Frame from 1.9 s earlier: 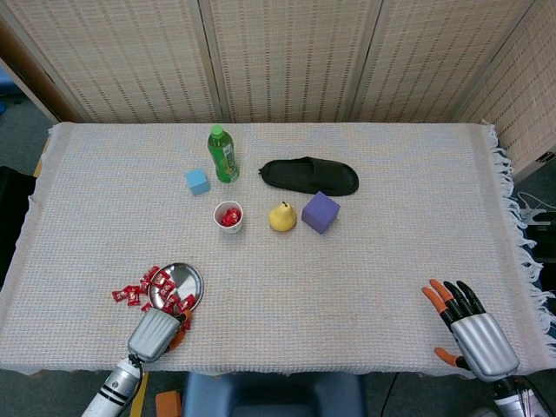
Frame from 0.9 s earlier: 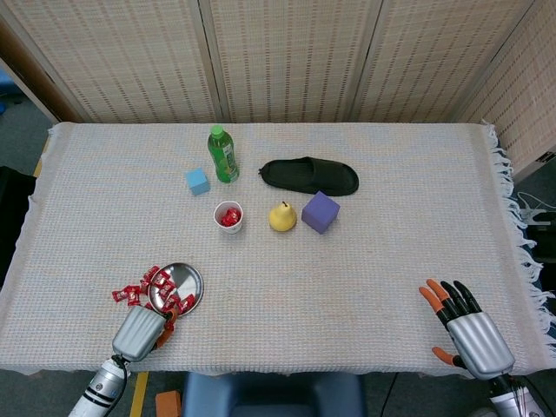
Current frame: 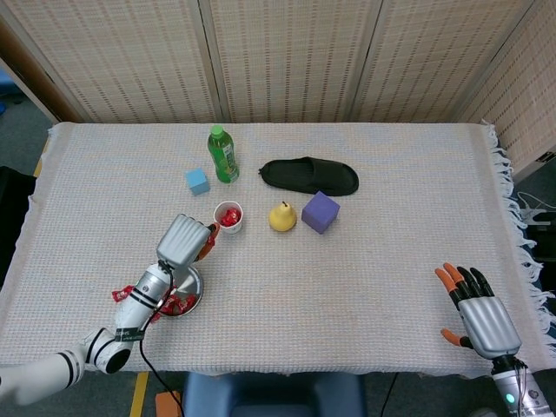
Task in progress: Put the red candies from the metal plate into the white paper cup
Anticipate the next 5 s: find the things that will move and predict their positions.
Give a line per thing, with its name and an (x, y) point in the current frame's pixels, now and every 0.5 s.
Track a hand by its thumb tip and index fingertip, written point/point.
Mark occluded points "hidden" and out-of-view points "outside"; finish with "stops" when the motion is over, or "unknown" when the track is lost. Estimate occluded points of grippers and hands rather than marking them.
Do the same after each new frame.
red wrapped candy: (210, 235) (223, 211) (224, 215) stops
left robot hand: (213, 242)/(216, 228) (224, 214)/(230, 197) (228, 215)/(241, 192) (215, 246)/(230, 215) (143, 307)/(155, 270) (129, 309)/(137, 275) (126, 308)/(132, 281) (131, 306)/(136, 282) (132, 307)/(136, 285) (133, 311)/(136, 293) (141, 300)/(144, 283)
right robot hand: (441, 331)/(436, 270) (447, 323)/(444, 262) (447, 324)/(445, 262) (443, 331)/(437, 269) (434, 343)/(423, 282) (435, 347)/(424, 287) (434, 348)/(422, 288) stops

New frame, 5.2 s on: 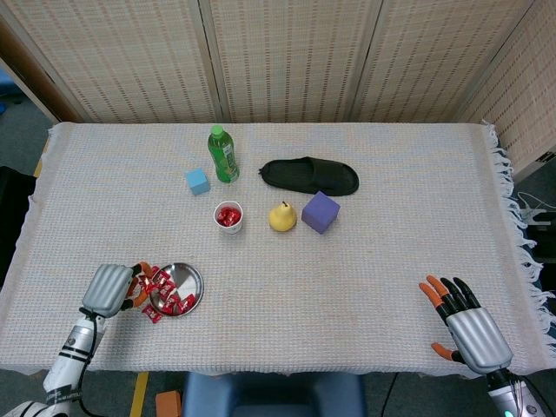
red wrapped candy: (146, 283) (195, 237) (221, 215) (226, 216) stops
left robot hand: (145, 291)/(150, 273) (194, 244)/(199, 226) (220, 222)/(227, 201) (218, 228)/(230, 194) (174, 265)/(183, 230) (124, 305)/(129, 275) (119, 306)/(122, 282) (122, 303)/(125, 285) (125, 306)/(128, 289) (125, 303)/(127, 287) (126, 300)/(127, 285)
right robot hand: (432, 345)/(420, 284) (438, 334)/(431, 274) (444, 329)/(440, 268) (444, 332)/(440, 270) (440, 342)/(432, 281) (434, 352)/(420, 291) stops

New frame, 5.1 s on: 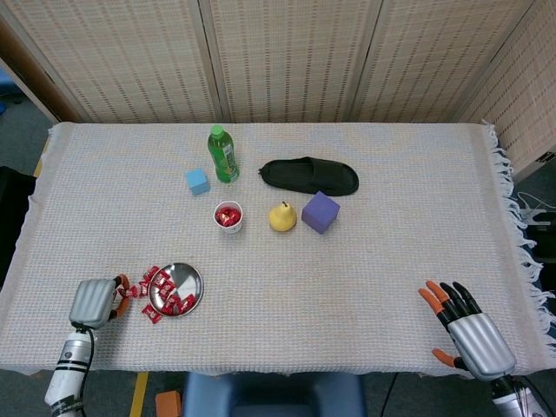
red wrapped candy: (128, 292) (175, 253) (215, 218) (228, 213) stops
red wrapped candy: (152, 314) (152, 314) hidden (152, 314) hidden (152, 314) (152, 314) (151, 314) (148, 318) (145, 319) (140, 321)
red wrapped candy: (161, 280) (161, 280) hidden (161, 280) (161, 280) (161, 280) (161, 280) (160, 280) (157, 283) (154, 287) (149, 290)
red wrapped candy: (166, 289) (166, 289) hidden hidden hidden (166, 289) (166, 289) (165, 290) (162, 295) (158, 299) (153, 302)
red wrapped candy: (170, 304) (170, 304) (170, 304) hidden hidden (170, 304) (170, 304) (169, 305) (163, 308) (160, 311) (156, 313)
red wrapped candy: (186, 303) (186, 303) (186, 303) (186, 303) (186, 303) (186, 303) (186, 303) (184, 305) (177, 311) (173, 313) (169, 315)
round metal plate: (175, 289) (175, 289) (175, 289) (175, 289) (175, 289) (175, 289) (175, 289) (175, 290) (172, 293) (169, 296) (165, 298)
left robot hand: (127, 299)/(127, 284) (173, 259)/(174, 244) (210, 223)/(213, 207) (223, 222)/(233, 197) (216, 258)/(228, 228) (159, 326)/(167, 300) (147, 329)/(152, 304) (147, 329)/(152, 304) (144, 327)/(148, 306) (144, 328)/(147, 307) (141, 328)/(143, 310)
right robot hand: (433, 351)/(420, 290) (429, 345)/(416, 285) (437, 333)/(429, 271) (440, 331)/(434, 270) (437, 337)/(429, 275) (433, 342)/(422, 281) (431, 347)/(419, 286) (432, 343)/(422, 283) (431, 345)/(420, 283) stops

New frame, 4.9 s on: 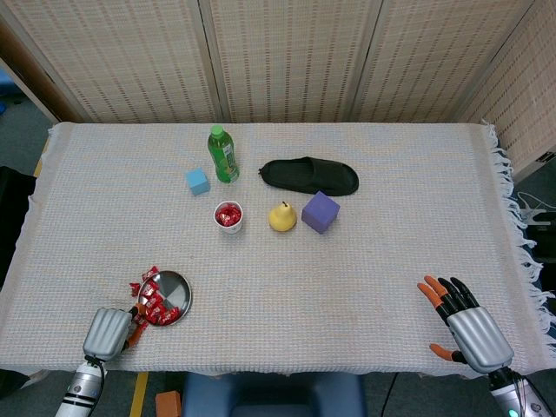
red wrapped candy: (140, 321) (138, 321) (143, 318) (144, 321) (141, 324) (147, 315) (161, 286) (196, 244) (225, 212) stops
red wrapped candy: (154, 301) (150, 305) (153, 301) (173, 272) stops
red wrapped candy: (156, 313) (156, 315) (160, 312) (166, 306) stops
red wrapped candy: (169, 315) (169, 315) (174, 309) (178, 303) stops
left robot hand: (141, 328)/(143, 309) (142, 328)/(143, 311) (147, 325)/(149, 308) (145, 325)/(149, 305) (138, 329)/(140, 311) (144, 321)/(144, 304) (156, 295)/(158, 277) (192, 251)/(196, 234) (219, 219)/(225, 200) (220, 216)/(229, 195) (197, 240)/(205, 220)
right robot hand: (430, 346)/(418, 285) (430, 346)/(418, 285) (431, 346)/(419, 285) (431, 346)/(419, 285) (431, 346)/(418, 285) (430, 344)/(418, 284) (430, 341)/(419, 281) (432, 332)/(424, 272) (435, 327)/(428, 266) (434, 328)/(428, 267) (433, 335)/(425, 274)

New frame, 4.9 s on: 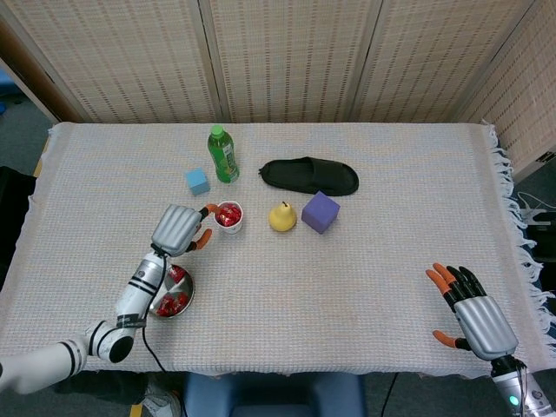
red wrapped candy: hidden (135, 289) (135, 289) (135, 289) (134, 290) (135, 286) (146, 258) (144, 259) (144, 259) (152, 258) (159, 258)
red wrapped candy: hidden (148, 269) (148, 269) (148, 269) (148, 269) (148, 269) (148, 269) (148, 269) (148, 269) (153, 267) (159, 265)
left robot hand: (210, 230)/(219, 210) (145, 277)/(151, 257) (124, 295)/(128, 276) (129, 294)/(133, 277) (130, 296)/(132, 281) (135, 286)/(135, 272) (154, 237)/(155, 227) (171, 231)/(175, 215) (128, 272)/(131, 253) (141, 271)/(145, 252) (152, 270)/(157, 252)
right robot hand: (434, 333)/(427, 272) (429, 344)/(419, 283) (427, 348)/(416, 288) (427, 349)/(415, 288) (428, 349)/(416, 288) (428, 347)/(417, 286) (429, 339)/(419, 278) (432, 330)/(425, 269) (427, 336)/(417, 275) stops

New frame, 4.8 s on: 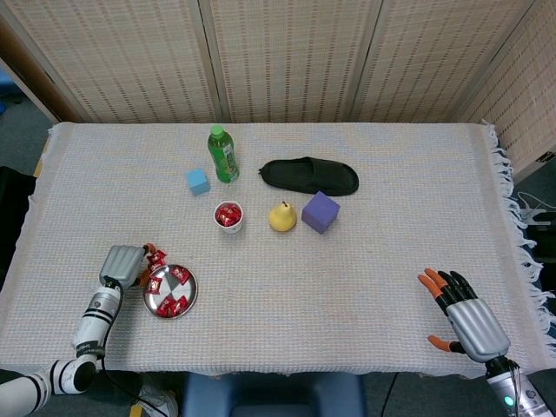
red wrapped candy: (157, 258) (162, 259) (167, 262) (165, 263) (178, 245) (207, 219) (224, 205) (221, 208) (219, 211) stops
red wrapped candy: (156, 265) (165, 265) (171, 267) (169, 268) (183, 250) (213, 222) (231, 207) (228, 210) stops
red wrapped candy: (180, 275) (185, 281) (189, 290) stops
red wrapped candy: (166, 306) (162, 308) (159, 314) stops
red wrapped candy: (178, 306) (175, 311) (171, 319) (169, 323) stops
round metal plate: (170, 291) (171, 295) (172, 301) stops
left robot hand: (149, 270)/(154, 251) (156, 270)/(162, 253) (162, 272)/(168, 255) (162, 272)/(166, 255) (176, 253)/(180, 236) (205, 224)/(210, 207) (222, 208)/(227, 192) (217, 212)/(222, 195) (214, 218)/(223, 195) (214, 218)/(225, 186) (207, 225)/(218, 189)
right robot hand: (428, 338)/(419, 276) (428, 338)/(418, 277) (429, 339)/(419, 278) (429, 340)/(419, 279) (429, 336)/(420, 275) (436, 327)/(430, 265) (441, 321)/(439, 259) (439, 322)/(436, 260) (438, 324)/(435, 262) stops

